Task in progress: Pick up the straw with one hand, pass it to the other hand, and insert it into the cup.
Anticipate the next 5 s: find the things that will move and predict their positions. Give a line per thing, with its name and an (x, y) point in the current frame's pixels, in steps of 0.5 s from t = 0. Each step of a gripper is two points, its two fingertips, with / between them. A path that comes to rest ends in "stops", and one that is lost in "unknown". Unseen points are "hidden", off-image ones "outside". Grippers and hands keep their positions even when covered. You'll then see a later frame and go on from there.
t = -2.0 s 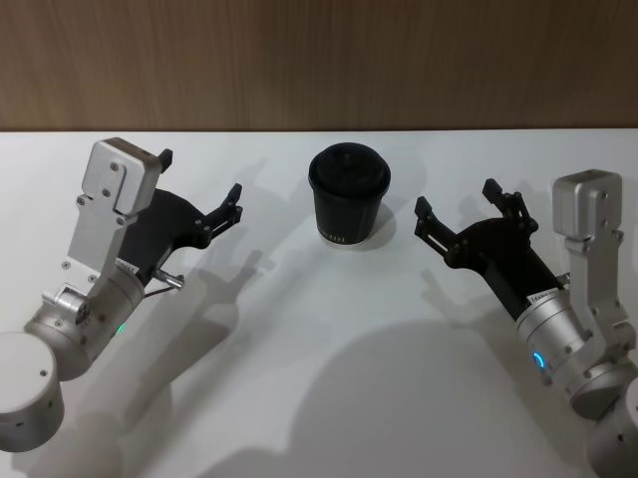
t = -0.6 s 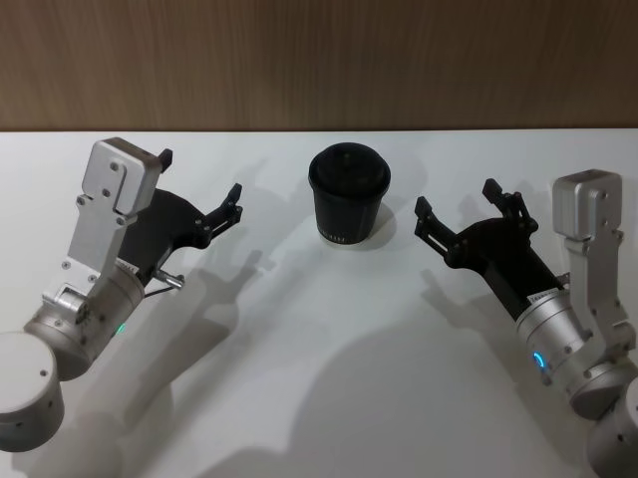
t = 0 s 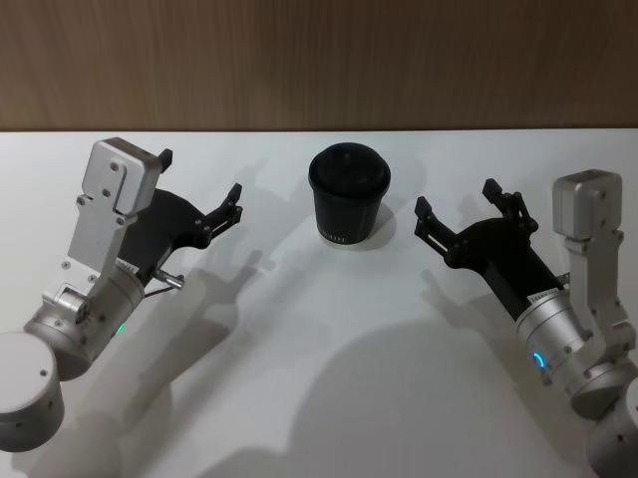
robot's right gripper: (422, 202)/(489, 183) (433, 200)/(500, 183) (462, 207)/(531, 193) (495, 221)/(564, 211) (520, 234)/(589, 227) (533, 249)/(601, 245) (538, 254)/(605, 252) (539, 257)/(605, 255) (540, 260)/(605, 259) (551, 260)/(593, 259) (555, 260)/(590, 259)

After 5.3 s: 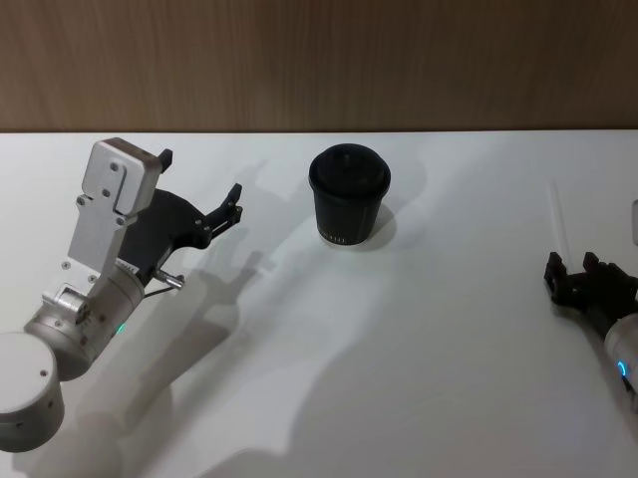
white straw: (562, 230) (562, 229) (562, 229) (561, 228) (556, 228) (558, 223) (564, 196) (547, 158) (520, 140) (486, 147) (462, 155)
robot's right gripper: (557, 260)/(588, 260) (560, 261)/(585, 260) (564, 262)/(582, 261) (567, 262)/(580, 262) (570, 263)/(578, 262) (573, 260)/(576, 260) (580, 231)/(582, 231) (572, 197)/(574, 196) (552, 190)/(554, 189) (529, 199)/(531, 197) (511, 210)/(513, 209)

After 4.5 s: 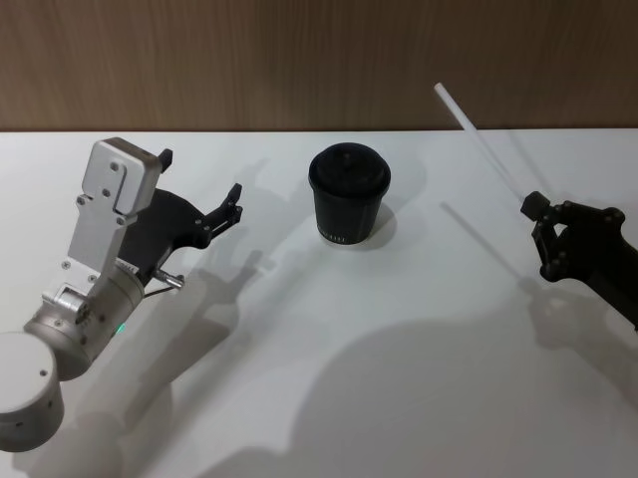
white straw: (486, 147) (462, 155) (452, 163) stops
robot's left gripper: (169, 153)/(235, 187) (169, 153)/(235, 187) (178, 154)/(243, 192) (204, 153)/(265, 198) (257, 140)/(312, 184) (317, 136)/(367, 166) (355, 138)/(402, 155) (379, 131)/(419, 134) (394, 122)/(431, 116) (402, 120)/(439, 111) (412, 117)/(436, 110)
robot's right gripper: (529, 199)/(531, 197) (511, 210)/(513, 209) (505, 215)/(506, 213) stops

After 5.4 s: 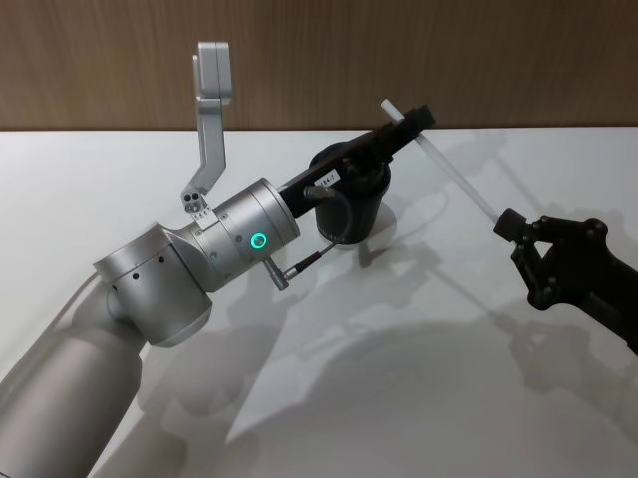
white straw: (447, 166) (440, 169) (432, 170) (428, 158) (423, 128) (409, 99) (389, 76) (367, 60) (349, 56) (339, 57) (338, 61)
robot's left gripper: (418, 116)/(427, 114) (418, 117)/(421, 116) (417, 117)/(419, 117) (409, 94)/(411, 94) (411, 45)/(414, 46) (409, 22)/(412, 23) (395, 0)/(398, 2) outside outside outside outside
robot's right gripper: (501, 218)/(503, 216) (495, 220)/(504, 210) (480, 230)/(512, 196) (473, 242)/(523, 188) stops

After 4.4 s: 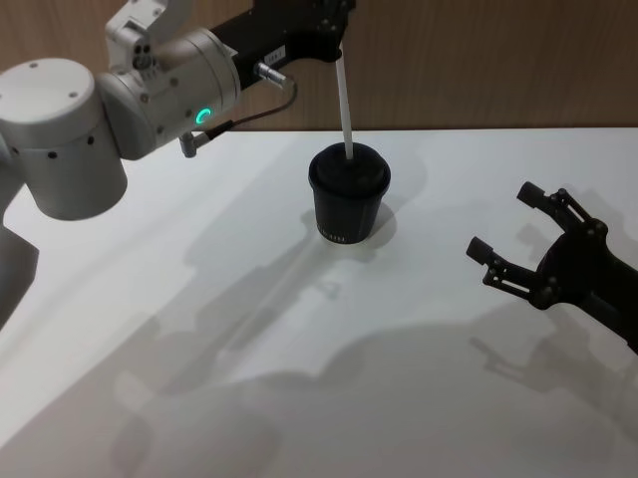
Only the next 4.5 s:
white straw: (339, 56) (338, 60) (337, 68) (338, 91) (339, 114) (341, 133) (346, 143) stops
robot's left gripper: outside outside (348, 0)/(352, 2) (353, 13)/(356, 15) (348, 12)/(367, 22) (335, 5)/(384, 32) (339, 44)/(397, 86) (335, 85)/(389, 131) (325, 106)/(381, 149) (320, 119)/(378, 160)
robot's right gripper: (473, 242)/(523, 188) (473, 242)/(523, 188) (473, 242)/(523, 188) (473, 242)/(523, 188) (473, 242)/(523, 188) (473, 241)/(523, 187) (479, 185)/(535, 148) (480, 139)/(538, 122) (463, 157)/(519, 140) (452, 161)/(509, 137)

